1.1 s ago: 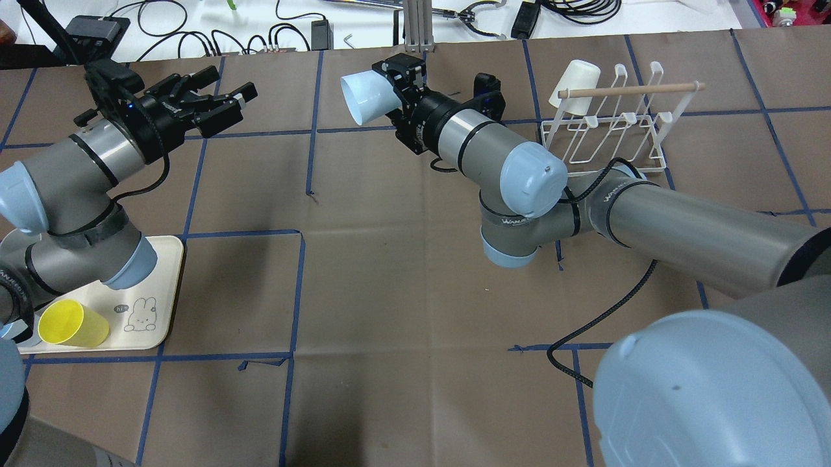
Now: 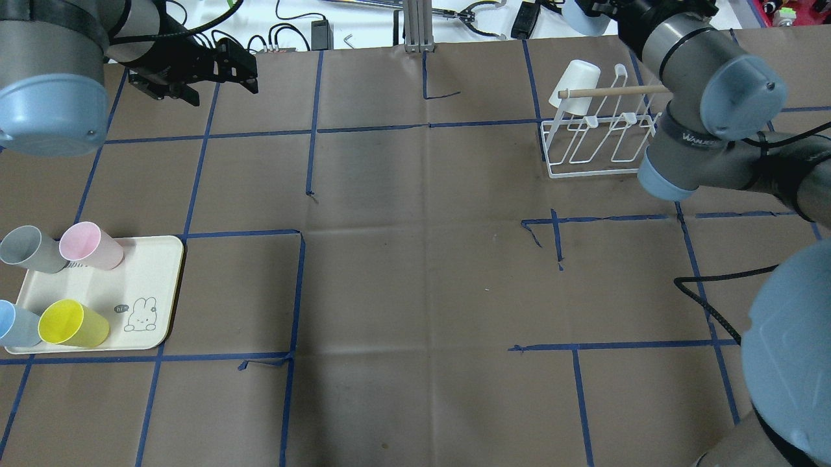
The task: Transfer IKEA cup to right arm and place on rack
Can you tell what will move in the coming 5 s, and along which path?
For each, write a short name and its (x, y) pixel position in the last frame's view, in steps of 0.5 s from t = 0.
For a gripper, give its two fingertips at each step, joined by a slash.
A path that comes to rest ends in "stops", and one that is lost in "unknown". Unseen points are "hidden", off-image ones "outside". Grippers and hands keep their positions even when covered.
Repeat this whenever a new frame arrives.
light blue cup: (586, 12) (652, 10) (675, 27) (670, 36) (665, 50) (659, 64) (654, 77) (650, 84) stops
robot's left gripper: (200, 100)/(253, 88) (176, 148)/(241, 138) (168, 155)/(235, 145) (182, 159)/(248, 148) (197, 157)/(263, 148) stops
robot's right gripper: outside outside (664, 6)/(700, 3) (651, 28)/(686, 25) (647, 39)/(681, 37) (644, 47)/(684, 45) (649, 33)/(698, 30) (649, 19)/(699, 19) (611, 7)/(668, 5) (568, 55)/(630, 56) (543, 112)/(613, 113)

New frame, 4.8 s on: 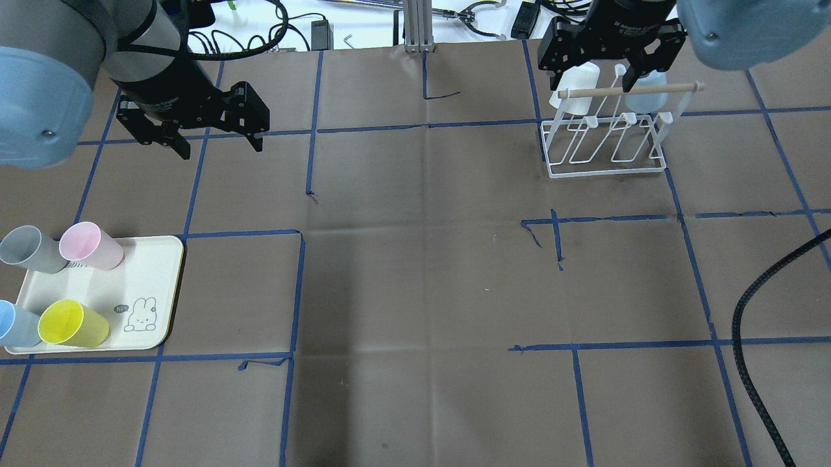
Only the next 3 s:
robot's right gripper: (550, 95)/(617, 97) (546, 133)/(619, 134) (550, 151)/(622, 153) stops

